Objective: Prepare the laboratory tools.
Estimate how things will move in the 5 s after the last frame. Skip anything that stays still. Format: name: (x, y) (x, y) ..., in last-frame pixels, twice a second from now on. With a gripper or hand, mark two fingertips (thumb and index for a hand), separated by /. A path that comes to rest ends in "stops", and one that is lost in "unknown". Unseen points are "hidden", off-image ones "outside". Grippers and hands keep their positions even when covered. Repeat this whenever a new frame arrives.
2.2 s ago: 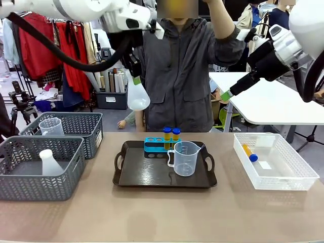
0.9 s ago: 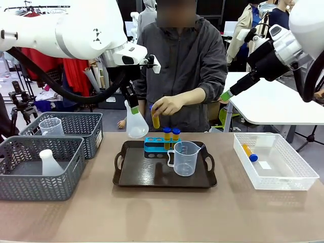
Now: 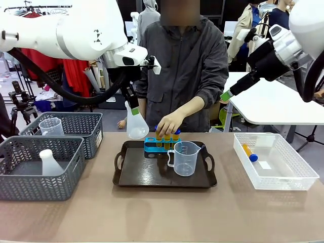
translucent white conical flask: (136, 123) (143, 139) (147, 157) (149, 158) (148, 161) stops
blue-capped test tube of yellow liquid: (250, 153) (250, 153) (250, 153) (250, 153) (250, 153) (244, 129) (203, 88) (185, 53) (183, 25) (183, 3) (184, 3)
hand on the right: (161, 127)/(157, 132) (198, 123)/(201, 126) (219, 137)/(222, 142) (219, 115)/(221, 120) (241, 142)/(249, 145) (239, 132)/(250, 131) (198, 85)/(206, 86) (181, 50)/(184, 46) outside outside outside
robot's left gripper: (136, 114)/(134, 108) (143, 129)/(141, 123) (149, 150)/(148, 145) (151, 151)/(150, 146) (151, 154)/(150, 148) (151, 155)/(148, 143) (151, 150)/(148, 137) (150, 150)/(148, 137) (151, 148)/(148, 136) (145, 129)/(143, 116) (140, 114)/(139, 103)

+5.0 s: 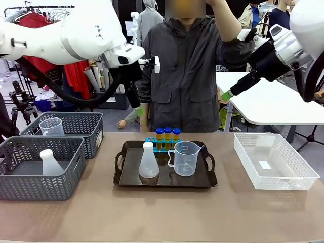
blue-capped test tube of yellow liquid: (184, 3) (170, 23) (154, 79) (149, 121) (151, 134) (151, 138) stops
hand on the right: outside (169, 15)/(167, 11) (153, 70)/(150, 66) (150, 113)/(144, 113) (154, 124)/(148, 126) (169, 123)/(165, 124) (215, 122)/(219, 125) (215, 133)/(219, 138) (217, 137)/(219, 142) outside outside
hand on the left: (149, 135)/(146, 141) (148, 135)/(144, 141) (146, 134)/(143, 140) (143, 132)/(140, 139) (142, 132)/(140, 138) (145, 131)/(143, 137) (155, 132)/(152, 138) (157, 131)/(154, 138) (156, 130)/(153, 137) outside outside
robot's left gripper: (140, 114)/(139, 103) (130, 99)/(130, 89) (125, 95)/(125, 84) (122, 94)/(120, 84) stops

